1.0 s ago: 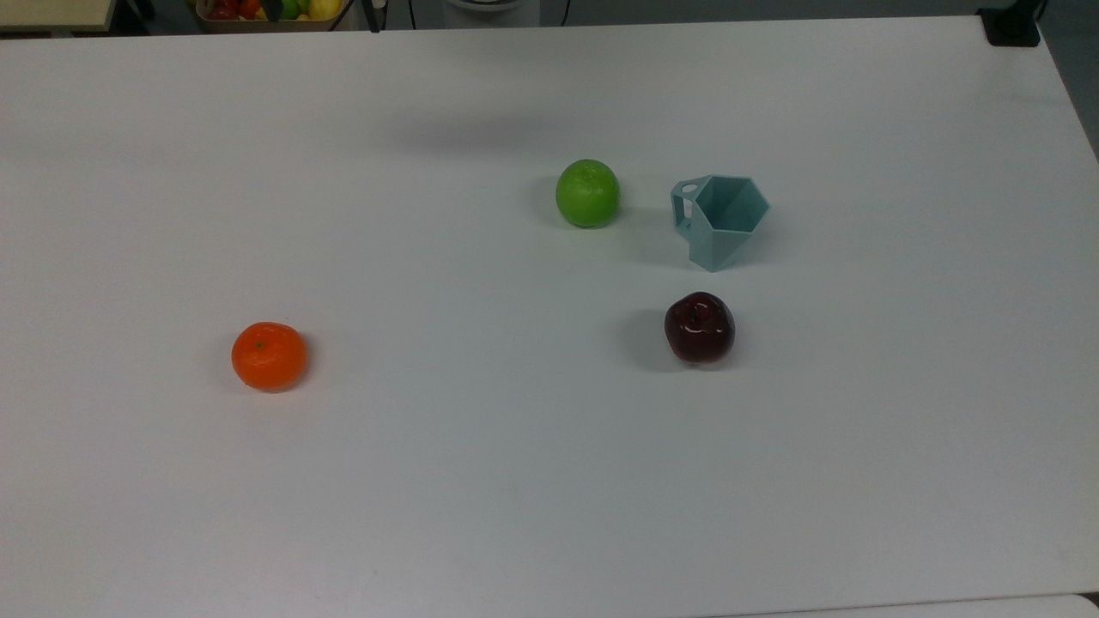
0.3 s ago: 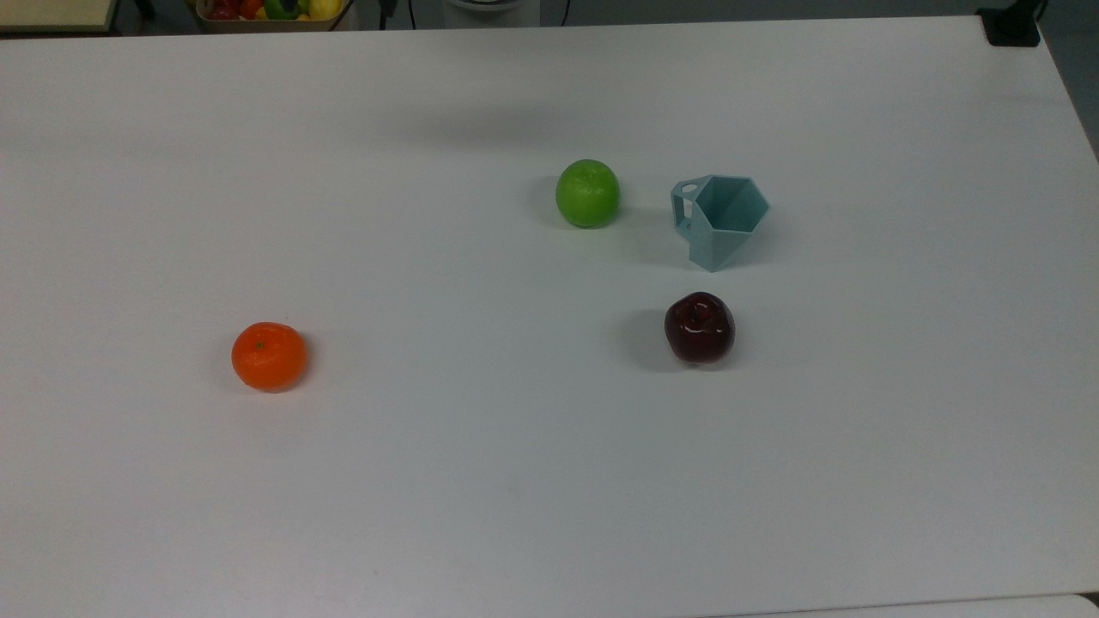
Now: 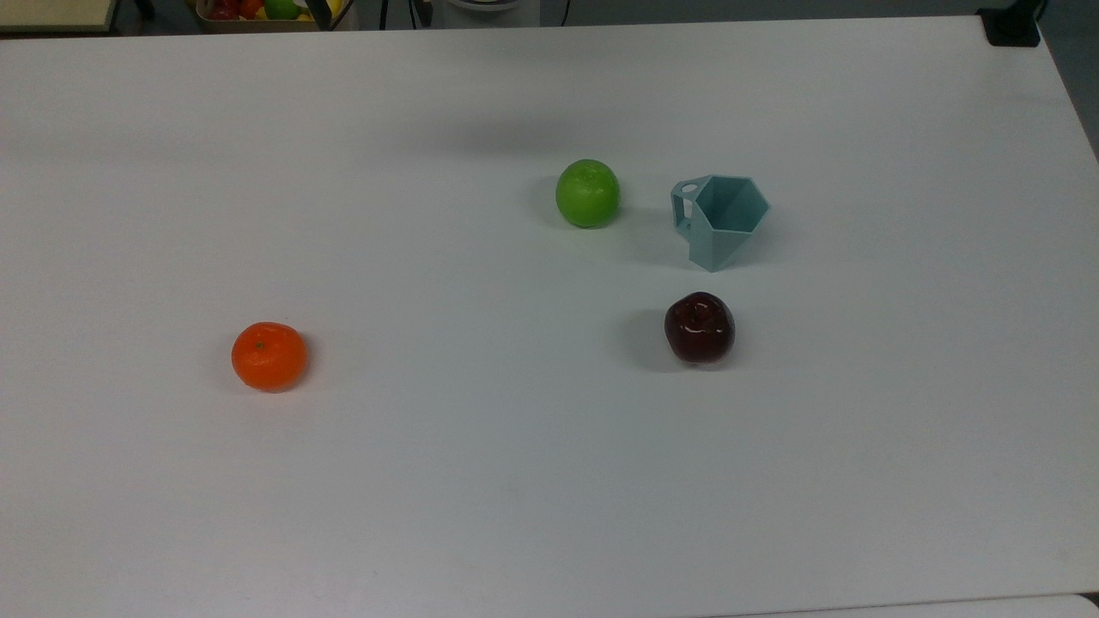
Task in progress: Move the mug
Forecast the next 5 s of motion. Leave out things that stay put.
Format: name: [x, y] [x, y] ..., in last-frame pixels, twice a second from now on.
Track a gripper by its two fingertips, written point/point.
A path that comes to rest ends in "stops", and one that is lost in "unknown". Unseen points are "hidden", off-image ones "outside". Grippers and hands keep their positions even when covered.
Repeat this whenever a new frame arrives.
teal pentagonal mug: [723, 220] [723, 220] [723, 220] [723, 220] [723, 220] [723, 220] [723, 220] [723, 221] [723, 223] [725, 224] [689, 197]
black two-finger gripper: [326, 27]/[426, 26] [448, 86]/[540, 50] [561, 142]/[635, 92] [626, 168]/[681, 120] [655, 182]/[700, 139] [661, 204]/[702, 163] [658, 216]/[700, 177] [672, 211]/[697, 187] [679, 207]/[693, 193] [680, 206]/[693, 194] [643, 176]/[658, 165]

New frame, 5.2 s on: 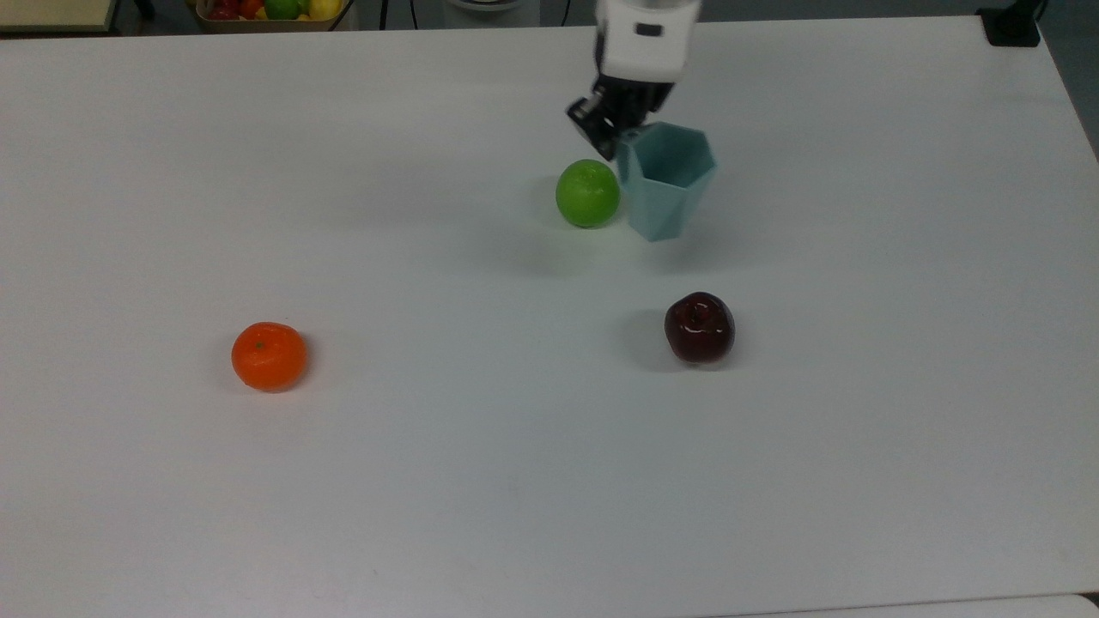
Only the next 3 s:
teal pentagonal mug: [665, 179] [482, 189] [418, 223] [428, 261] [433, 269] stops
black two-finger gripper: [618, 156]/[634, 146] [446, 148]/[469, 140] [393, 180]/[418, 173] [405, 218]/[431, 213] [410, 228]/[436, 223] [397, 231]/[447, 225] [364, 209]/[452, 213]

